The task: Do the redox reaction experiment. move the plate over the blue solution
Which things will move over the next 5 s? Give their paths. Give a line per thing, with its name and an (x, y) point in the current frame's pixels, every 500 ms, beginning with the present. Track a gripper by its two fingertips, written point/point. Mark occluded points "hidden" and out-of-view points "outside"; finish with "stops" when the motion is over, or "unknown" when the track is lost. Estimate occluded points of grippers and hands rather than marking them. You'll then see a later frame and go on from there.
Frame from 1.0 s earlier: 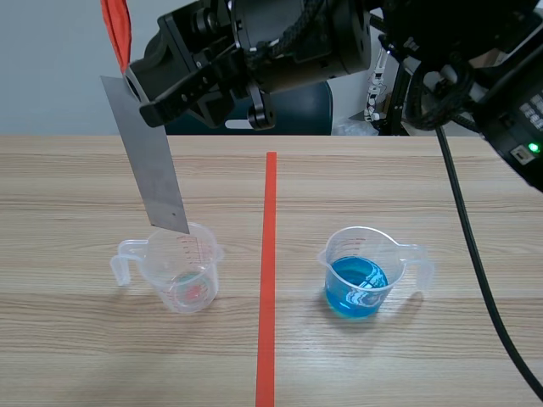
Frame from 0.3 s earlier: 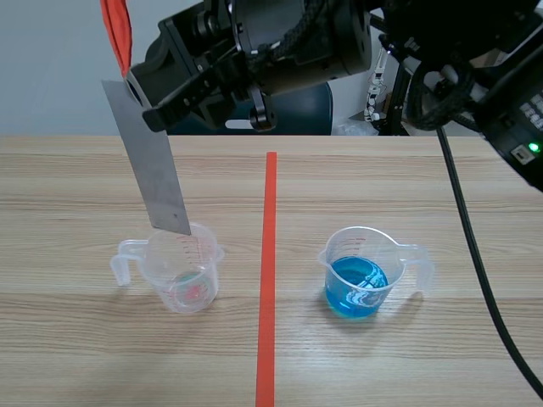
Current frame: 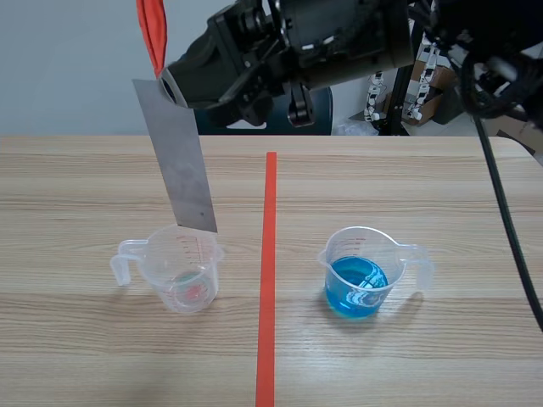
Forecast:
metal plate with red handle: (172, 127) (264, 140) (333, 139) (354, 145) (378, 151) (405, 157) stops
robot's left gripper: outside outside outside outside (60, 302)/(70, 340) (121, 272)/(121, 272) (187, 229)/(187, 229) (254, 218)/(254, 218) (307, 212)/(307, 212) (304, 225)/(304, 225) (305, 226)/(305, 226)
robot's right gripper: (175, 87)/(175, 86) (278, 104)/(278, 104) (352, 101)/(352, 100) (375, 94)/(376, 93) (400, 108)/(400, 107) (426, 127)/(426, 126) stops

